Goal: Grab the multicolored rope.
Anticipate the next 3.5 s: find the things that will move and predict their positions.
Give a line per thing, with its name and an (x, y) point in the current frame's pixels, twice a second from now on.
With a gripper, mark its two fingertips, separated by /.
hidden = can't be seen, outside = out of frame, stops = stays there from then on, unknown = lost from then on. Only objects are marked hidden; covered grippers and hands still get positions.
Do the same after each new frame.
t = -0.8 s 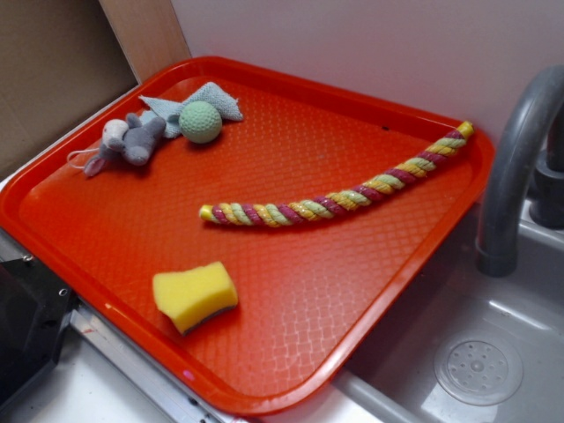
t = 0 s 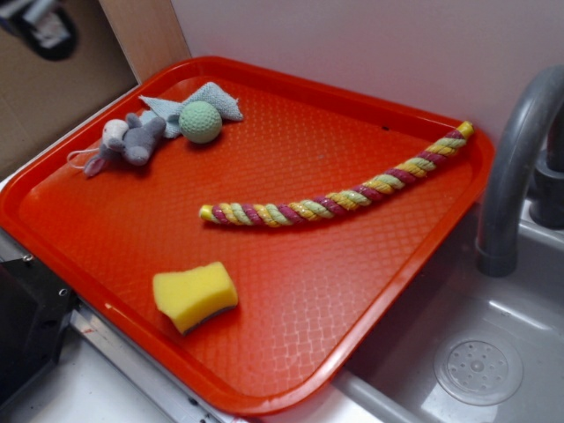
multicolored twisted rope: (347, 199) (347, 199) (347, 199) (347, 199) (347, 199) (340, 191) (301, 148) (181, 51)
robot's right gripper: (39, 19)/(70, 31) (194, 75)/(216, 105) (257, 130)/(283, 173) (277, 166)/(303, 210) (297, 189)/(320, 234) (306, 198)/(318, 224) (259, 150)/(271, 166) (131, 4)/(152, 10)

